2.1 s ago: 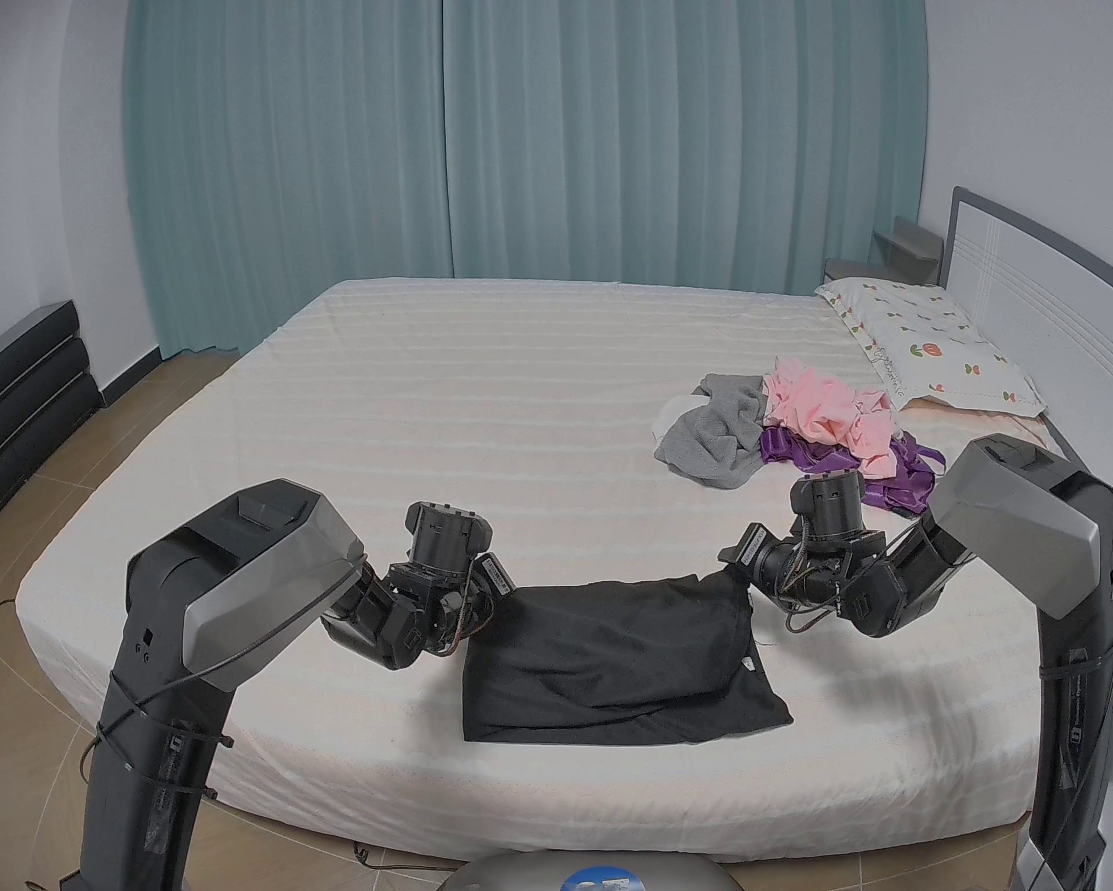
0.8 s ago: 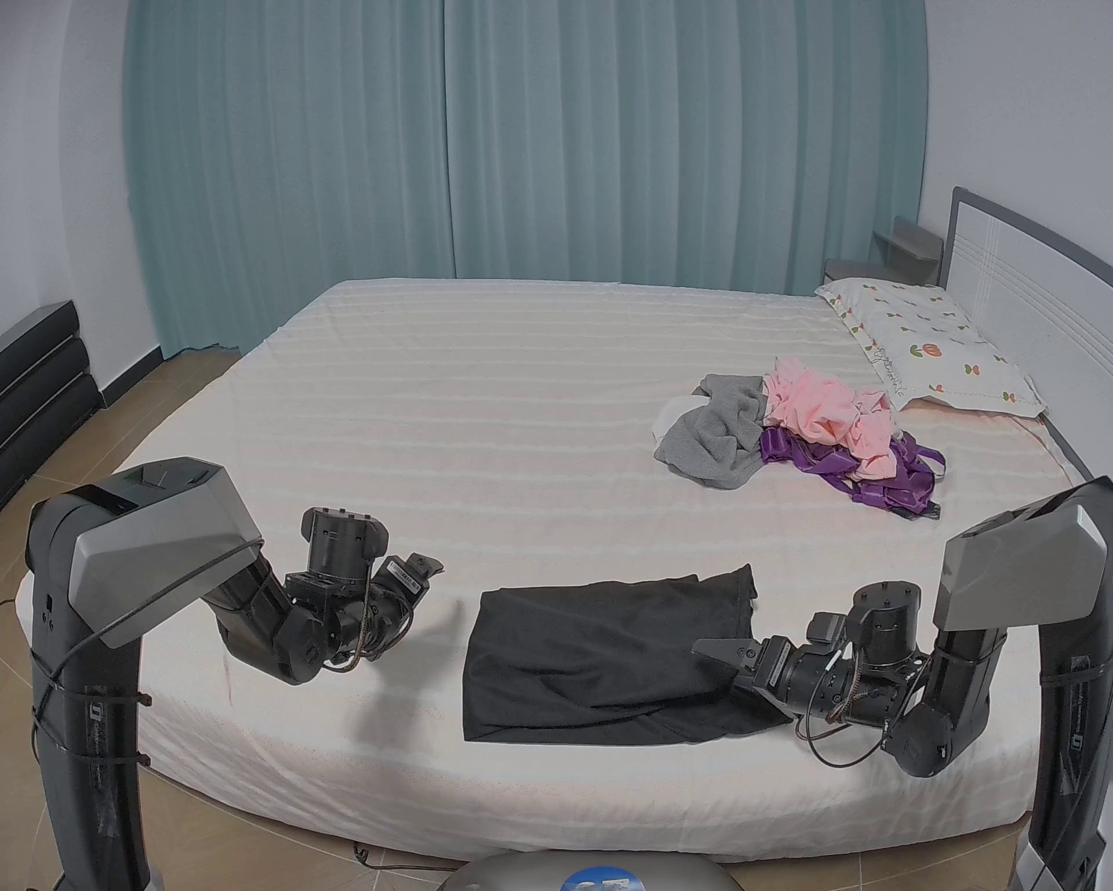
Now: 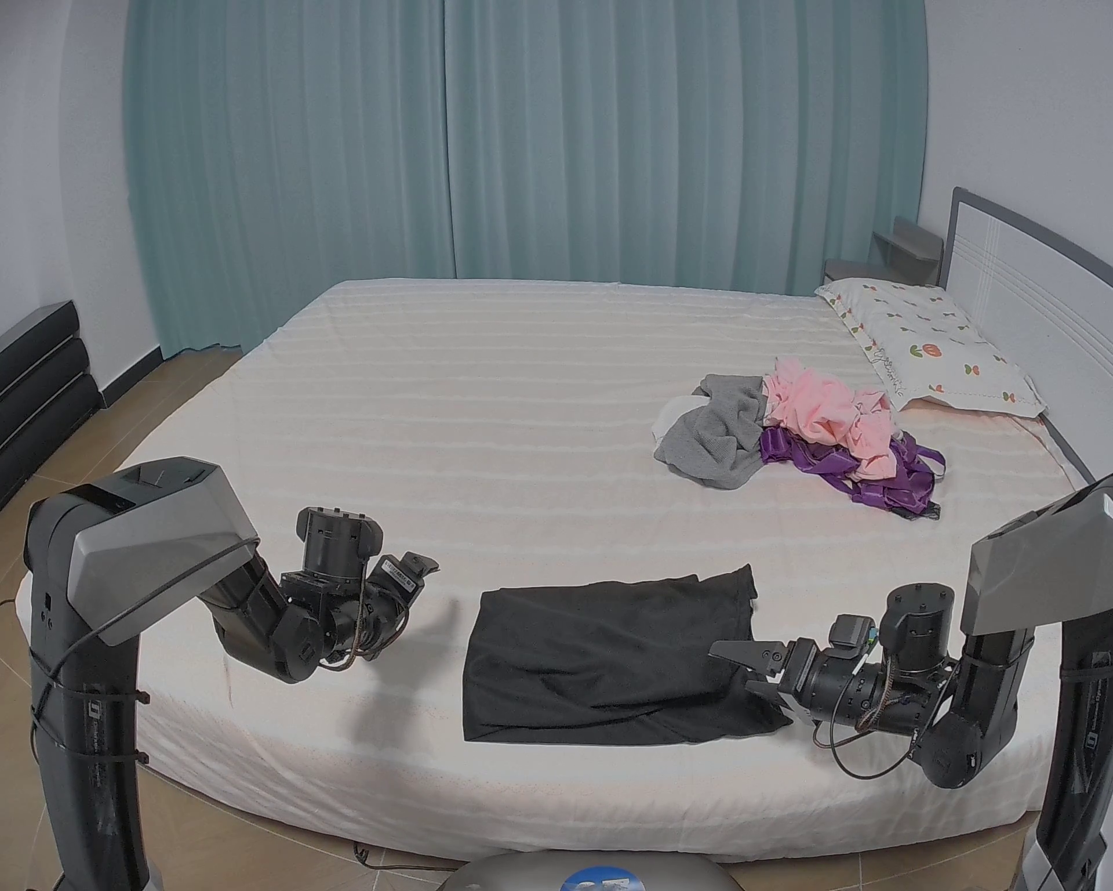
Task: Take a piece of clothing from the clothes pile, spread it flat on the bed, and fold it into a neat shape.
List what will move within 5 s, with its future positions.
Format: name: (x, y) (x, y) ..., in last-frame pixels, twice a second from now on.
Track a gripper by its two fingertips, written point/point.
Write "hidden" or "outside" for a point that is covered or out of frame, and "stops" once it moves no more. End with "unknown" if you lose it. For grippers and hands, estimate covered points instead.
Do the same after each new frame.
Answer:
robot's left gripper: (392, 625)/(432, 565) (391, 625)/(432, 565) (392, 622)/(432, 562) (392, 622)/(432, 562) (390, 621)/(430, 561) (390, 621)/(430, 561) (390, 621)/(430, 561) (391, 621)/(431, 561) (436, 599)/(487, 544) (486, 600)/(543, 551) (477, 600)/(532, 552)
robot's right gripper: (716, 648)/(750, 684) (692, 651)/(729, 684) (696, 632)/(729, 671) (715, 580)/(743, 623) (749, 551)/(772, 596) (711, 646)/(748, 679) (716, 679)/(725, 686) (739, 679)/(741, 681) (742, 688)/(762, 698) (730, 630)/(772, 659) (727, 581)/(755, 602)

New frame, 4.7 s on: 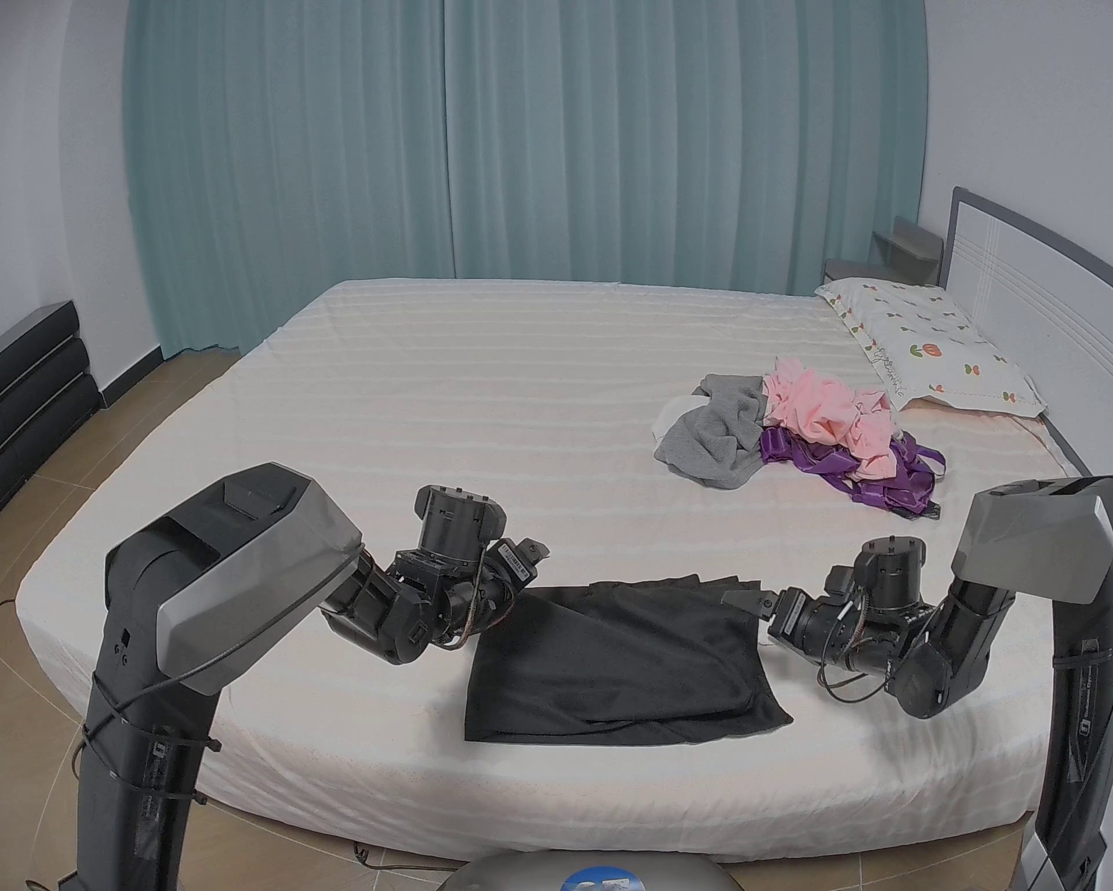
robot's left gripper: (483, 598)/(539, 549) (476, 605)/(531, 557) (499, 588)/(502, 586) (477, 585)/(480, 582) (470, 600)/(490, 583) (436, 614)/(489, 562) (407, 614)/(448, 549) (398, 612)/(438, 546) (422, 621)/(466, 557) (464, 613)/(515, 557) (492, 600)/(495, 597)
robot's right gripper: (727, 599)/(771, 630) (738, 583)/(741, 585) (744, 564)/(747, 566) (742, 558)/(744, 560) (712, 551)/(747, 577) (720, 605)/(767, 638) (698, 655)/(735, 673) (735, 676)/(738, 677) (710, 648)/(760, 675) (720, 569)/(766, 604) (743, 577)/(746, 579)

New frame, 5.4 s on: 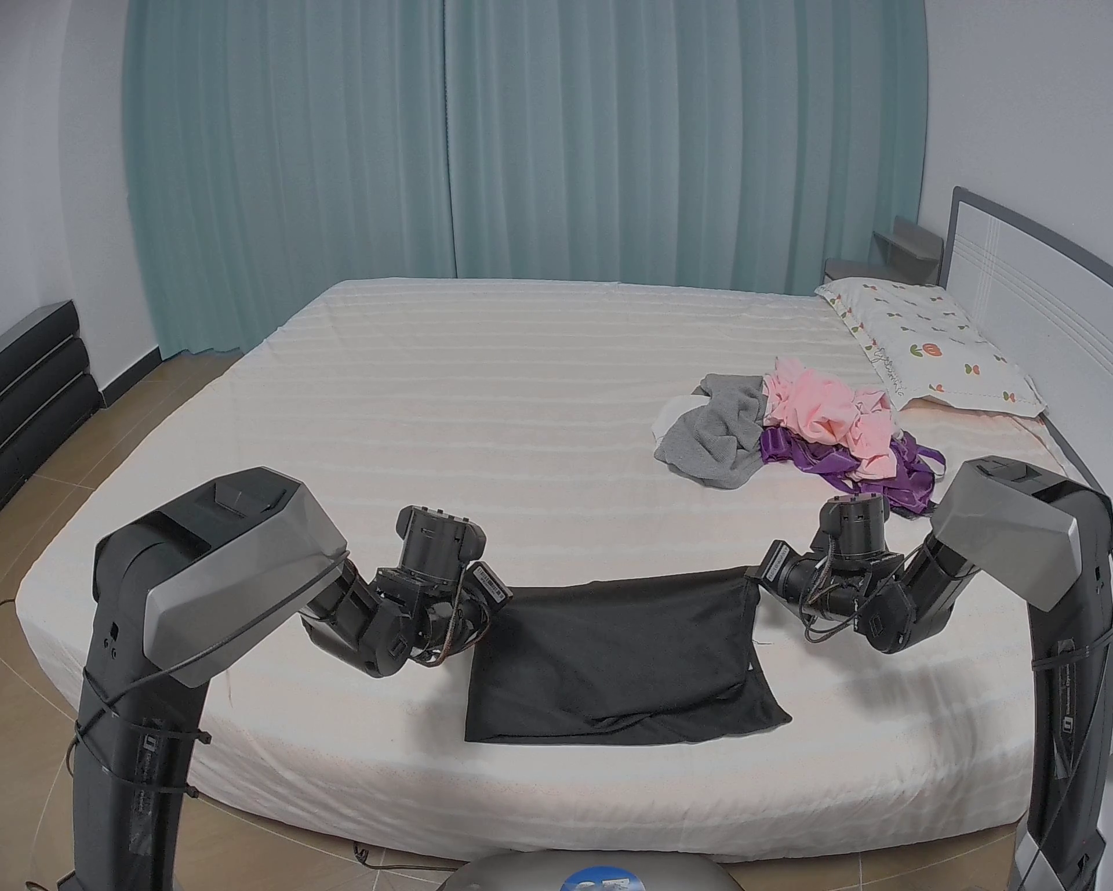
robot's left gripper: (483, 602)/(486, 599) (460, 621)/(506, 578) (457, 643)/(515, 595) (475, 656)/(531, 622) (499, 649)/(503, 646) (496, 649)/(500, 646) (492, 643)/(496, 640) (484, 632)/(488, 629) (475, 624)/(479, 621) stops
robot's right gripper: (752, 574)/(755, 576) (734, 565)/(766, 594) (755, 574)/(791, 624) (765, 598)/(797, 654) (762, 615)/(794, 670) (759, 625)/(792, 679) stops

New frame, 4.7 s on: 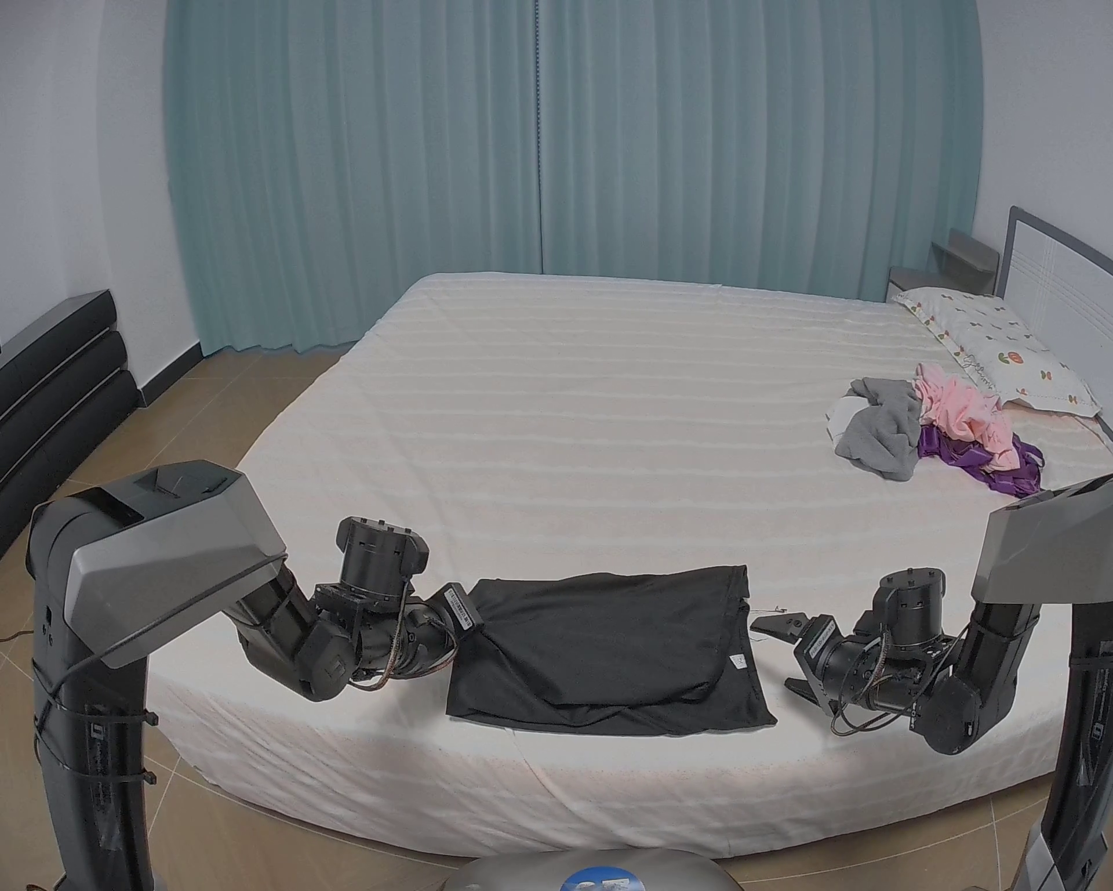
robot's left gripper: (472, 624)/(476, 621) (460, 636)/(488, 615) (415, 628)/(472, 580) (350, 552)/(397, 488) (239, 442)/(279, 357) (57, 430)/(84, 360) outside outside outside/(15, 697) (36, 728)/(107, 763) (25, 728)/(93, 753)
robot's right gripper: (758, 625)/(790, 680) (758, 625)/(790, 680) (760, 620)/(790, 678) (802, 548)/(827, 611) (955, 444)/(976, 493) (1047, 602)/(1075, 586) (1091, 710)/outside outside (1098, 707)/outside (1047, 750)/(1107, 698) (1042, 754)/(1102, 710)

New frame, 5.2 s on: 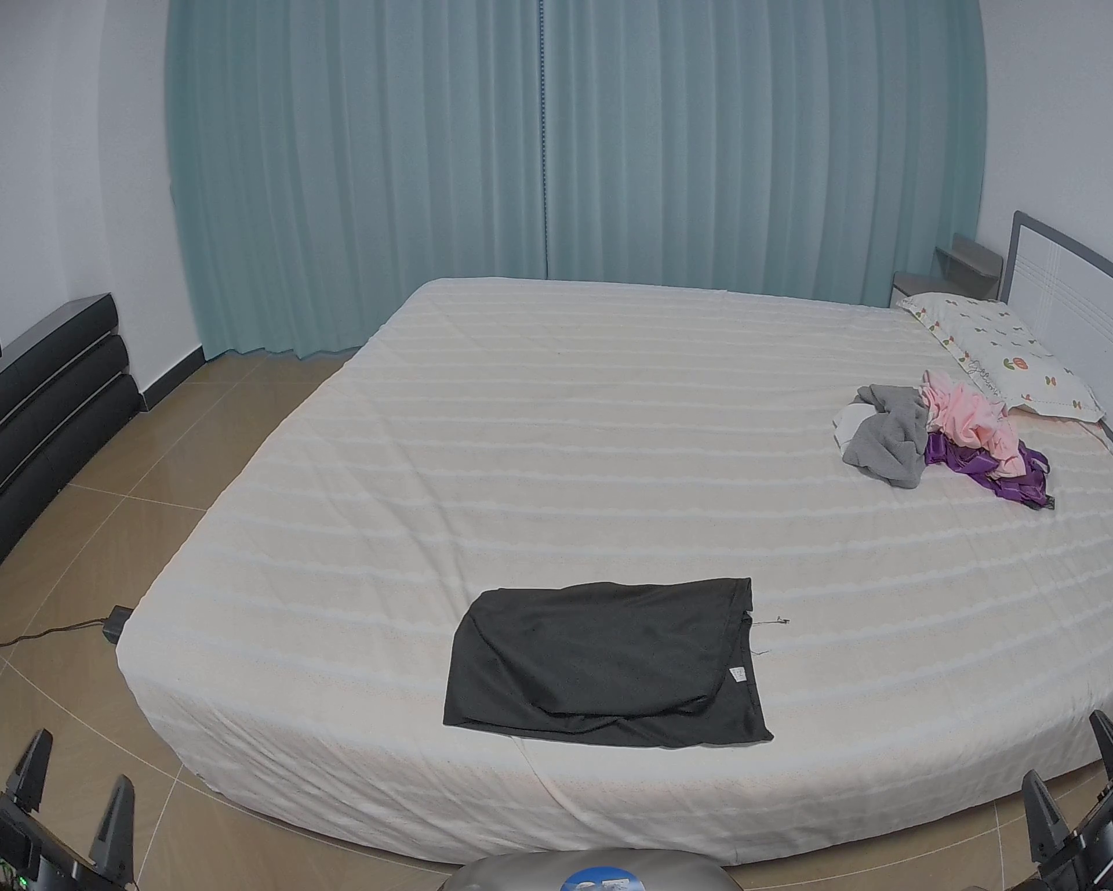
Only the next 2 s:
robot's left gripper: (47, 732)/(121, 776) (30, 730)/(101, 759) (60, 742)/(143, 794) (61, 743)/(144, 795) unknown

